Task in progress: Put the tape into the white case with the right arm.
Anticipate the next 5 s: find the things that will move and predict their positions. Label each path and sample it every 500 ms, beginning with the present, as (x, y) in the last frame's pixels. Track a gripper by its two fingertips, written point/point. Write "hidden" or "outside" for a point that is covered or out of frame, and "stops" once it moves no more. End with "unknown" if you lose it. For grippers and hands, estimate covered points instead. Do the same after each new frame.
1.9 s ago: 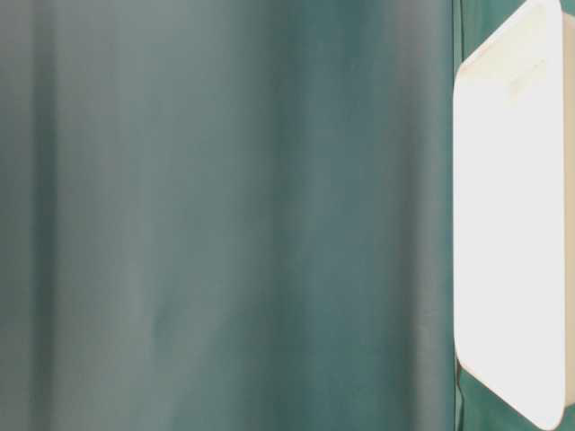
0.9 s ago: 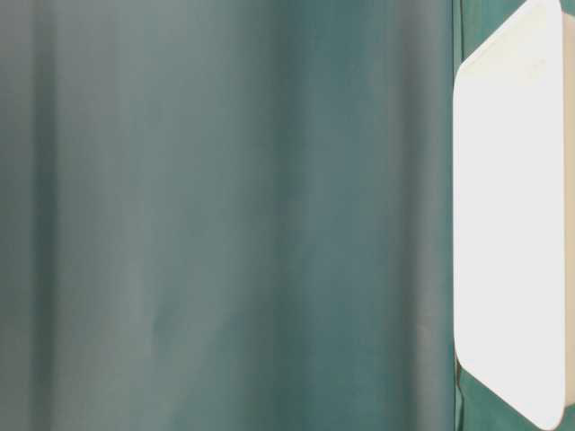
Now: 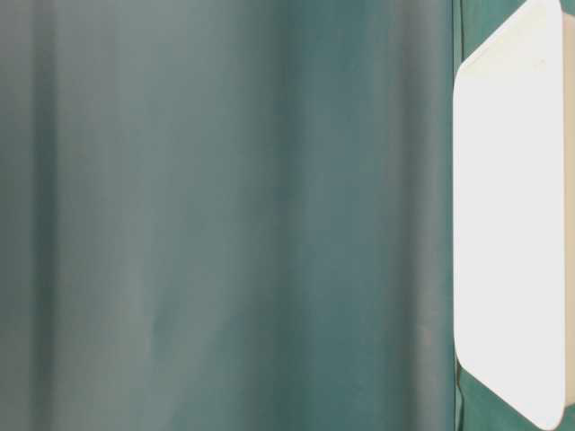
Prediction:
robot's right gripper: outside outside outside outside outside outside outside outside/(543, 35) outside outside outside

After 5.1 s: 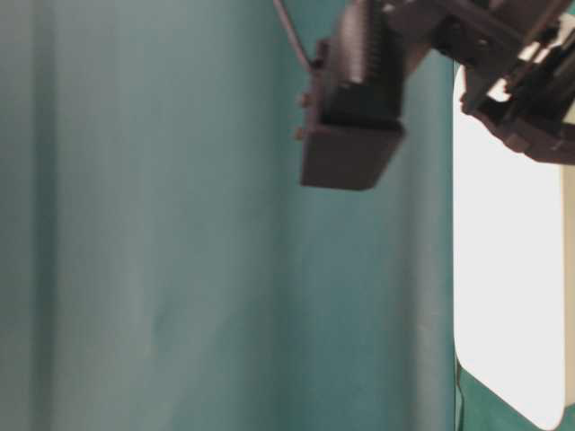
yellow tape roll: hidden hidden hidden hidden hidden hidden (477, 159) (462, 148) (463, 130) (482, 126) (510, 124)
robot's right gripper: outside outside outside outside outside (524, 183)/(517, 184) (502, 149)/(496, 148) (473, 155)/(469, 154) (481, 134)/(476, 133) (489, 134)/(466, 125) (488, 127)/(455, 116)

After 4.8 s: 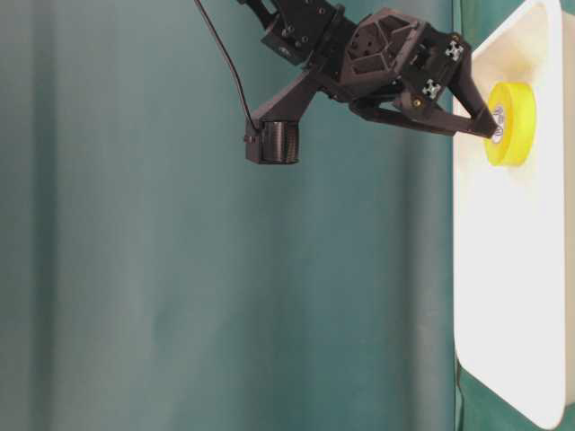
robot's right gripper: (493, 136)/(460, 124) (477, 59)/(445, 55) outside outside outside outside outside outside outside outside outside

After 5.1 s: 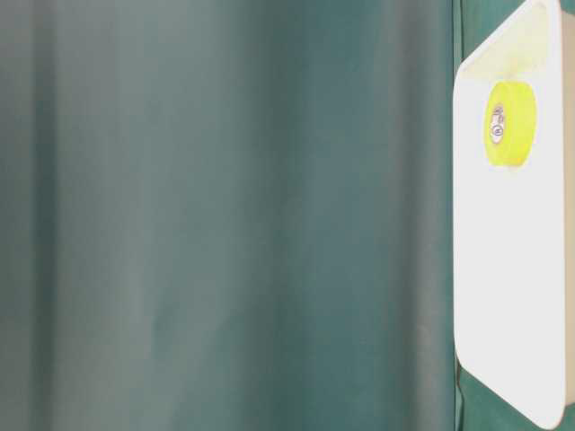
white tape roll: hidden hidden hidden hidden hidden hidden hidden hidden (499, 182) (495, 194) (516, 212)
robot's right gripper: outside outside outside outside outside outside outside outside (497, 175)/(491, 175) (455, 198)/(450, 196) (474, 204)/(464, 202)

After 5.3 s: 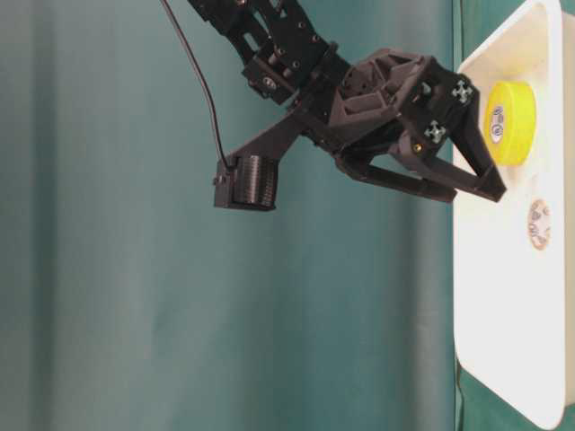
robot's right gripper: (497, 200)/(459, 192) (495, 162)/(457, 158) (481, 32)/(445, 45) outside outside outside outside outside outside outside outside

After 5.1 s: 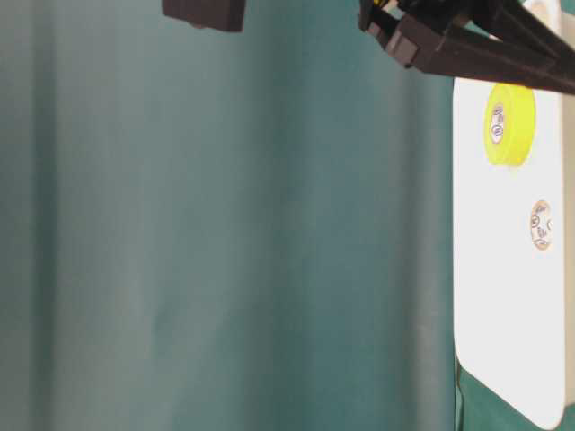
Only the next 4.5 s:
black tape roll: hidden hidden hidden hidden hidden hidden hidden (562, 68) (520, 83) (491, 89)
robot's right gripper: outside outside outside outside outside outside outside outside/(571, 56) (482, 100)/(478, 101) (468, 91)/(464, 91)

